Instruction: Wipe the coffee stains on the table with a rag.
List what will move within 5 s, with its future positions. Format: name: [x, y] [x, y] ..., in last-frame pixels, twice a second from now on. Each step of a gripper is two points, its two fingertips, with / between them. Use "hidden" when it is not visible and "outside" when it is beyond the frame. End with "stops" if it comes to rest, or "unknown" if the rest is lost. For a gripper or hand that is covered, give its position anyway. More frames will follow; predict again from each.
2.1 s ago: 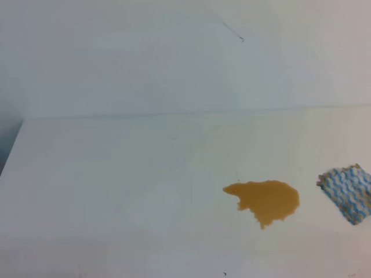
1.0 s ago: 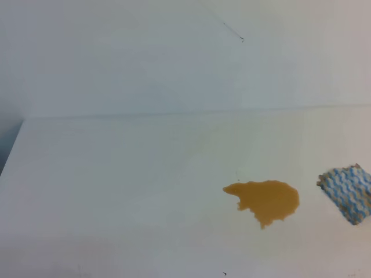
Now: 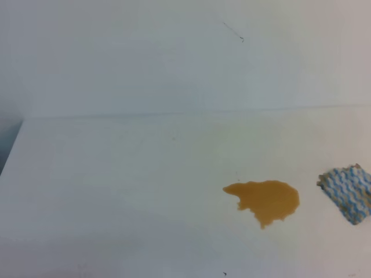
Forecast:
blue and white wavy rag: [350, 193] [350, 193] [331, 186] [313, 185] [298, 201] [284, 217] [343, 224] [244, 230] [267, 195] [346, 206] [286, 207]
robot's right gripper: outside outside [369, 180]/[369, 180] [300, 176]/[300, 176] [227, 192]/[227, 192] [284, 214]/[285, 213] [336, 229]/[336, 229] [237, 227]/[238, 227] [273, 193]/[274, 193] [368, 213]/[369, 213] [300, 236]/[301, 236]

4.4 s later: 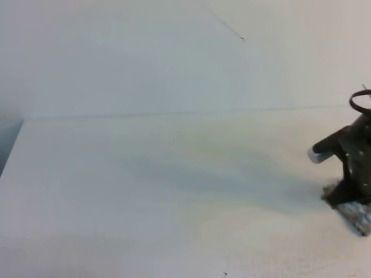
blue and white wavy rag: [358, 206] [298, 207] [237, 207] [206, 202] [216, 253] [310, 253] [357, 230] [324, 194] [273, 194] [289, 201] [296, 202]
robot's right gripper: [360, 204]/[360, 203] [322, 236]/[323, 236] [232, 221]/[233, 221] [205, 210]/[205, 209] [219, 255]/[220, 254] [316, 254]/[316, 253] outside [338, 187]/[339, 187] [253, 190]/[253, 189] [287, 186]/[288, 186] [330, 103]/[330, 102]

